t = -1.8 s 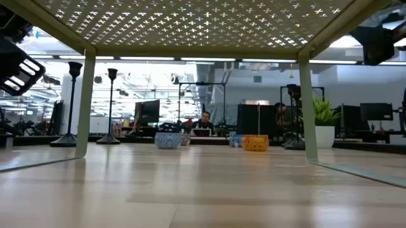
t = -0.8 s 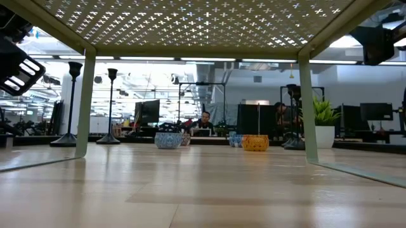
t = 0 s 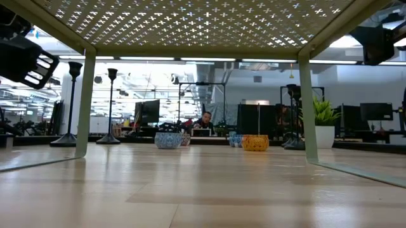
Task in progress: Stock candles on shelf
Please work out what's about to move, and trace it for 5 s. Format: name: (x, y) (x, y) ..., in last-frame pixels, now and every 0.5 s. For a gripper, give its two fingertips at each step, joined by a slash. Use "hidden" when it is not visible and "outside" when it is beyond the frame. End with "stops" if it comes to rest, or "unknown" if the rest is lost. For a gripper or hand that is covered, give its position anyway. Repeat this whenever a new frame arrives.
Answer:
left gripper: (58, 59)/(41, 88) (71, 64)/(52, 84) (79, 67)/(58, 82) outside outside outside outside outside outside outside outside
right gripper: (348, 32)/(353, 30) (348, 32)/(353, 30) (348, 32)/(353, 30) (348, 32)/(353, 30) (348, 32)/(353, 30) (348, 32)/(353, 30) (348, 32)/(353, 30) (348, 32)/(353, 29) (350, 27)/(355, 24) (354, 17)/(358, 14) (356, 14)/(360, 11)

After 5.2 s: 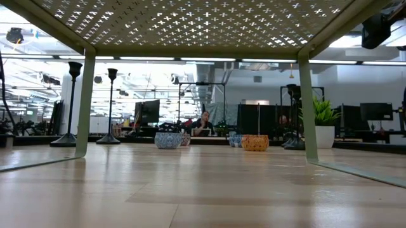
light blue patterned candle: (169, 141) (169, 141) (169, 141) (169, 141) (169, 141) (168, 141) (166, 140) (163, 140) stops
left gripper: outside outside (177, 74)/(192, 63) (174, 91)/(188, 84) (172, 108)/(185, 105) (169, 122)/(182, 122) (168, 122)/(180, 121) (166, 121)/(178, 120) (160, 125)/(174, 125) (157, 133)/(169, 138) (157, 137)/(169, 141)

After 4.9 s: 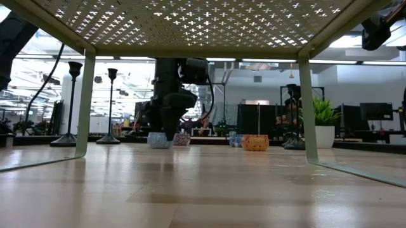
light blue patterned candle: (160, 140) (158, 141) (159, 127) (173, 71) hidden (166, 10) stops
left gripper: (157, 137)/(170, 141) (156, 137)/(166, 142) (157, 126)/(167, 130) (169, 67)/(183, 68) outside outside outside outside outside outside outside

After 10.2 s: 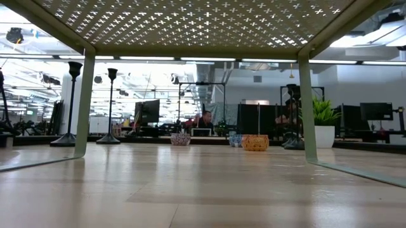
orange patterned candle: (255, 142) (255, 142) (255, 142) (255, 142) (255, 142) (255, 142) (255, 142) (255, 142) (245, 142) (235, 142) (226, 142)
right gripper: outside outside outside outside outside outside outside (246, 122)/(264, 122) (247, 130)/(263, 129) (248, 138)/(263, 137) (247, 141)/(258, 138)

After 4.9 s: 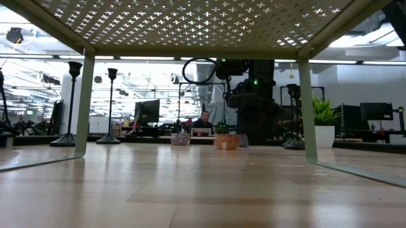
orange patterned candle: (226, 142) (226, 142) (226, 142) (226, 142) (226, 141) (226, 141) (226, 141) (226, 103) hidden hidden hidden
right gripper: (249, 145)/(262, 142) (235, 124)/(242, 122) (224, 111)/(226, 109) (223, 129)/(226, 127) (226, 144)/(227, 140) (227, 148)/(228, 144) (225, 148)/(227, 144) (224, 106)/(228, 104) outside outside outside

